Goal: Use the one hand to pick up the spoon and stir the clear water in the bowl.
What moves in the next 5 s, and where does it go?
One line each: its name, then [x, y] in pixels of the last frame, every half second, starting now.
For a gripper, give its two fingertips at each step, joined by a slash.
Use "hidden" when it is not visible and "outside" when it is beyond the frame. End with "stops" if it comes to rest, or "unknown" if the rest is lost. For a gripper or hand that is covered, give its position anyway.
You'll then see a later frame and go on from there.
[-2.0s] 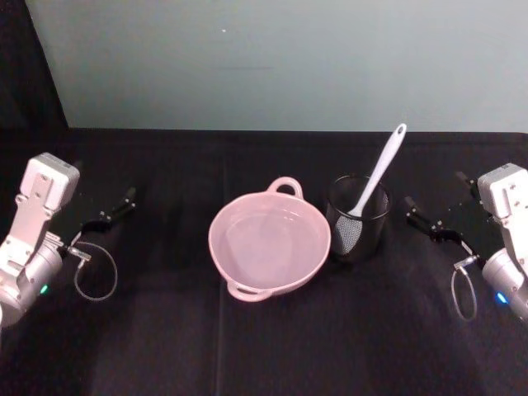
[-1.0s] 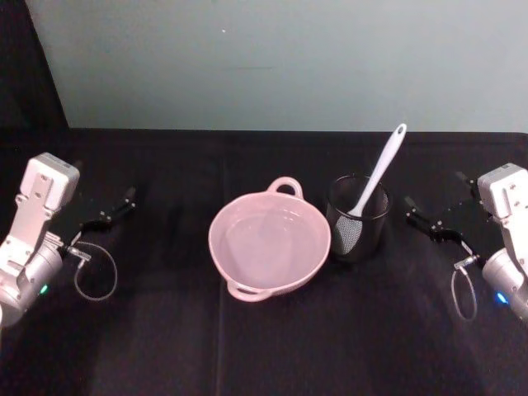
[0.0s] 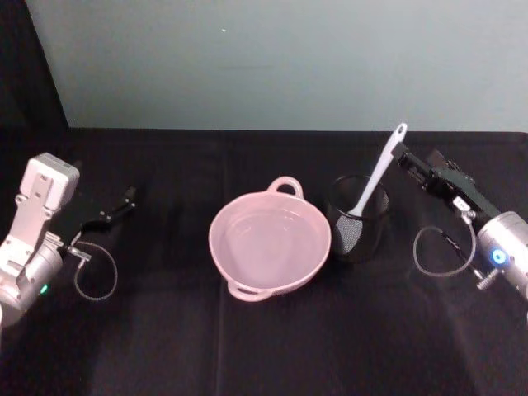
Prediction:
white silicone spatula: [368, 192] [368, 192] [367, 190] [365, 187] [368, 177] [378, 147] [384, 120] [386, 120] [387, 119] [388, 118] [321, 135]
robot's right gripper: [395, 149]/[430, 156] [380, 136]/[403, 154] [385, 140]/[401, 152] [386, 143]/[391, 146] [393, 128]/[397, 130] [397, 96]/[402, 95] [396, 67]/[401, 65] [400, 63]/[406, 60] [399, 63]/[405, 61] [399, 64]/[405, 62] [332, 70]/[337, 67]

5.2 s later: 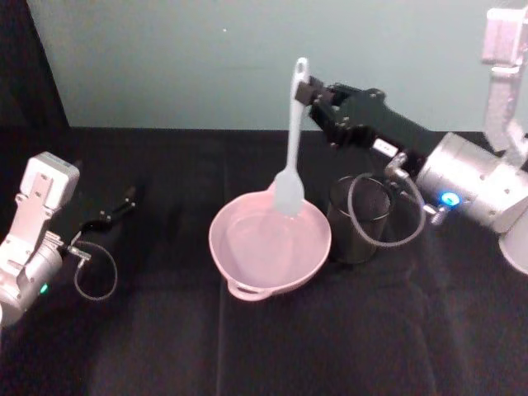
white silicone spatula: [294, 142] [273, 197] [276, 190] [278, 182] [282, 187] [273, 202] [261, 199] [276, 186] [291, 173] [280, 171] [269, 168]
robot's right gripper: [297, 94]/[302, 90] [276, 154]/[280, 150] [254, 178]/[259, 174] [254, 149]/[258, 145] [292, 145]/[296, 142] [270, 171]/[275, 167] [244, 154]/[249, 150] [255, 127]/[260, 123] [291, 133]/[295, 129] [260, 159]/[265, 155] [226, 147]/[231, 143]

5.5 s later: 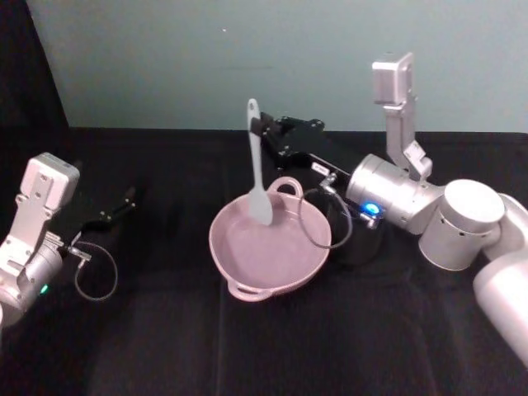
white silicone spatula: [257, 166] [284, 175] [270, 187] [255, 188] [274, 177] [282, 179] [275, 192] [263, 181] [253, 174] [258, 188] [262, 201]
robot's right gripper: [253, 126]/[258, 122] [282, 135]/[287, 131] [263, 155]/[268, 151] [245, 147]/[250, 142] [265, 128]/[270, 125] [290, 136]/[295, 132] [269, 157]/[274, 153] [239, 151]/[244, 147] [255, 127]/[260, 124] [291, 136]/[296, 133] [269, 160]/[274, 156]

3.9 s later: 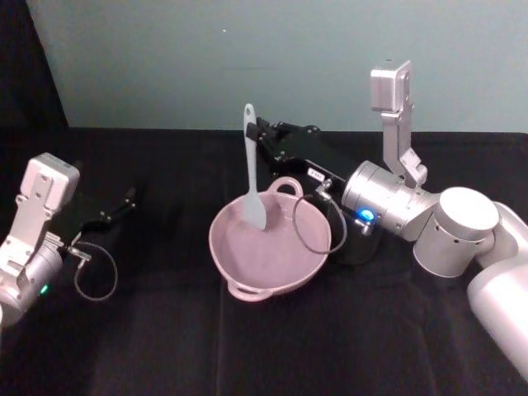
white silicone spatula: [252, 172] [257, 185] [261, 198] [242, 199] [257, 171] [290, 176] [270, 199] [238, 197] [274, 175] [285, 182] [267, 192]
robot's right gripper: [249, 130]/[253, 127] [286, 131]/[291, 128] [278, 155]/[283, 152] [237, 157]/[242, 153] [258, 128]/[262, 125] [291, 134]/[295, 131] [270, 156]/[275, 153] [234, 155]/[239, 151] [272, 133]/[277, 130] [292, 135]/[297, 132] [253, 155]/[258, 151]

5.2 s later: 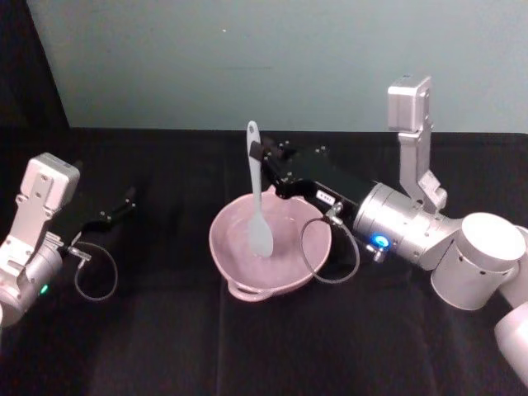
white silicone spatula: [257, 193] [333, 111] [372, 135] [360, 169] [374, 181] [376, 184] [379, 186] stops
robot's right gripper: [252, 150]/[257, 146] [343, 65]/[349, 61] [383, 89]/[389, 86] [375, 124]/[381, 123] [402, 136]/[406, 137] [410, 130]/[424, 135] [405, 143]/[432, 152] [436, 172]/[465, 183] [421, 181]/[457, 183] [398, 177]/[442, 166] [395, 185]/[440, 171]

